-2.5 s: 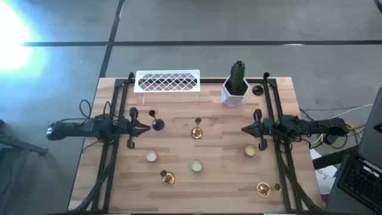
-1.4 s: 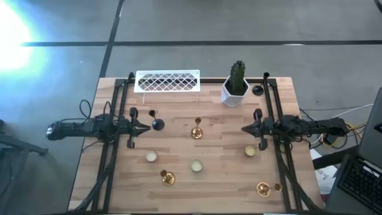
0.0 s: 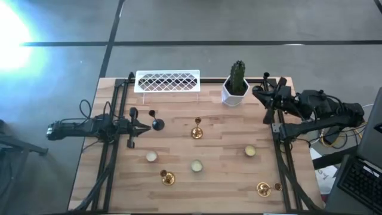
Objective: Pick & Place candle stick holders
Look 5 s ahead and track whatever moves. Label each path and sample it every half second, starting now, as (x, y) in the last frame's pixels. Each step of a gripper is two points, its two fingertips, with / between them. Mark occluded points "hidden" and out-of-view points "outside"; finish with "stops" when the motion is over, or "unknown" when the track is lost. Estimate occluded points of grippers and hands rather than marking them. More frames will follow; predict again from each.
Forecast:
black candlestick holder: (157, 121) (157, 121) (157, 121) (157, 121) (157, 121) (157, 121) (157, 121) (158, 119) (159, 117) (159, 112) (152, 100)
robot's left gripper: (153, 129)/(153, 130) (153, 129)/(153, 130) (152, 128)/(152, 128) (154, 128)/(154, 130) (154, 126)/(156, 134) (151, 119)/(156, 126) (152, 115)/(157, 123) (154, 114)/(159, 120) (158, 116)/(158, 116) (161, 109)/(161, 109) (148, 82)/(149, 82)
robot's right gripper: (252, 93)/(252, 93) (238, 107)/(238, 107) (235, 113)/(235, 113) (237, 105)/(237, 105) stops

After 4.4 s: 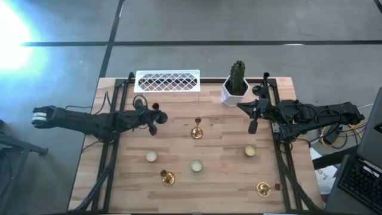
black candlestick holder: (160, 115) (154, 102) (147, 90) (145, 80) (147, 73) (146, 71) (143, 69) stops
robot's left gripper: (161, 111)/(162, 111) (151, 86)/(151, 87) (148, 82)/(148, 82) (147, 77)/(147, 77) (150, 70)/(150, 70) (145, 69)/(146, 69) (143, 64)/(143, 64) (143, 66)/(143, 67) stops

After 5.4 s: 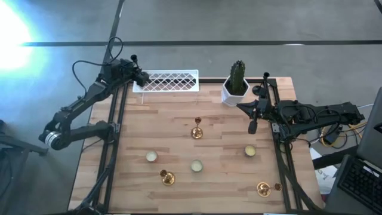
robot's left gripper: (138, 67)/(141, 69) (132, 72)/(140, 75) (136, 86)/(139, 92) (141, 110)/(142, 118) (155, 130)/(155, 140) (154, 136)/(155, 146) (154, 136)/(155, 148) (142, 133)/(146, 145) (143, 143)/(148, 156) (147, 147)/(153, 160) (148, 149)/(154, 161)

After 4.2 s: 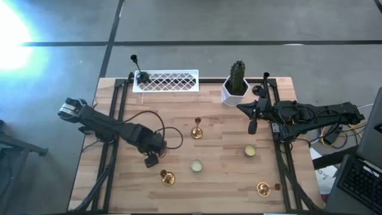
robot's left gripper: (148, 146)/(153, 159) (148, 148)/(154, 161) (151, 151)/(156, 162) (151, 150)/(155, 163) (153, 150)/(155, 163) (151, 149)/(153, 162) (155, 150)/(157, 162) (154, 149)/(156, 162) (154, 149)/(155, 161) (153, 149)/(155, 160) (148, 148)/(151, 159)
robot's right gripper: (237, 106)/(237, 106) (237, 106)/(237, 106) (237, 106)/(237, 106) (237, 106)/(237, 106) (248, 106)/(248, 106) (257, 112)/(257, 112) (260, 110)/(260, 110) (254, 107)/(254, 107) (250, 109)/(250, 109) stops

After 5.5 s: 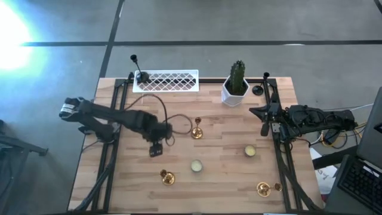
robot's left gripper: (158, 136)/(160, 147) (166, 99)/(170, 110) (165, 79)/(169, 89) (160, 70)/(164, 79) (158, 68)/(162, 77) (158, 70)/(161, 79) (157, 72)/(161, 80) (157, 75)/(161, 83) (157, 74)/(161, 82) stops

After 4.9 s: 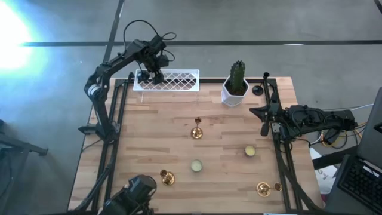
robot's left gripper: (157, 71)/(161, 80) (153, 68)/(159, 79) (152, 68)/(158, 80) (155, 65)/(161, 76) (165, 49)/(171, 64) (180, 85)/(180, 104) (191, 132)/(184, 148) (192, 144)/(185, 161) (194, 155)/(186, 170) (196, 157)/(188, 171) (198, 158)/(190, 171)

